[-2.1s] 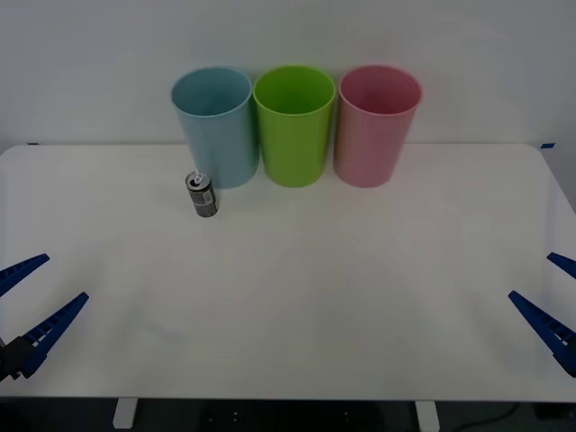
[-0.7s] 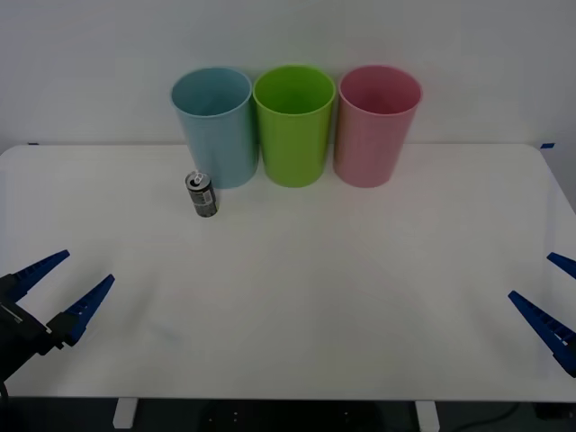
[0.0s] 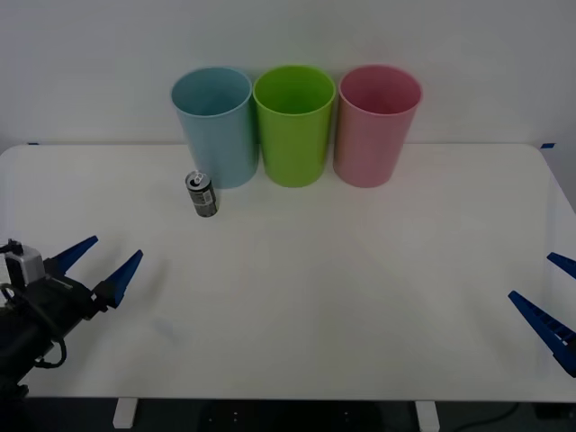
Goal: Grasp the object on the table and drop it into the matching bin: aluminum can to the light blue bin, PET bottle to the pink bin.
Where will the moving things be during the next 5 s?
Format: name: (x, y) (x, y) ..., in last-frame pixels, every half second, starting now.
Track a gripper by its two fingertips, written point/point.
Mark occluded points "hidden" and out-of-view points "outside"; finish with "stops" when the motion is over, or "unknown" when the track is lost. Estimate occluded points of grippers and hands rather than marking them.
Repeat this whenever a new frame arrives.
robot's left gripper: (137, 251)/(95, 239) (159, 237)/(115, 229) (182, 225)/(138, 221) (206, 210)/(163, 206) (208, 204)/(164, 202) (218, 194)/(175, 190) (217, 191)/(174, 187) (218, 190)/(177, 187) (200, 189)/(192, 188) (199, 188)/(196, 188) (200, 181)/(197, 180)

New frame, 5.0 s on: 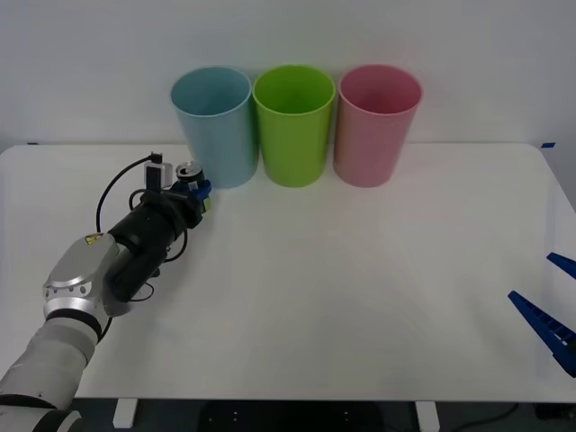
black aluminum can: (193, 187) (181, 186) (165, 149) (149, 111) (132, 72) (162, 50) (192, 43) (206, 41) hidden hidden hidden
robot's left gripper: (200, 181)/(197, 180) (189, 177)/(186, 177) (160, 152)/(157, 151) (135, 116)/(132, 115) (140, 59)/(137, 59) (170, 37)/(167, 38) (201, 34)/(198, 34) (212, 32)/(209, 32) (225, 32)/(198, 33) (239, 31)/(193, 31) (239, 41)/(195, 42)

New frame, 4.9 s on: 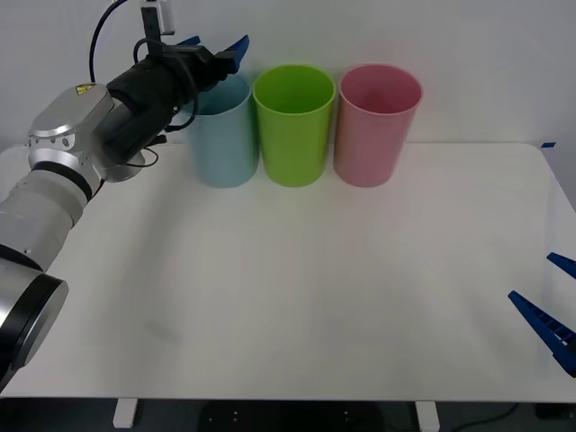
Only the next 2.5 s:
robot's left gripper: (242, 38)/(198, 39) (203, 56)/(162, 55) (145, 96)/(105, 88) (89, 139)/(48, 119) (44, 201)/(3, 171) (32, 252)/outside

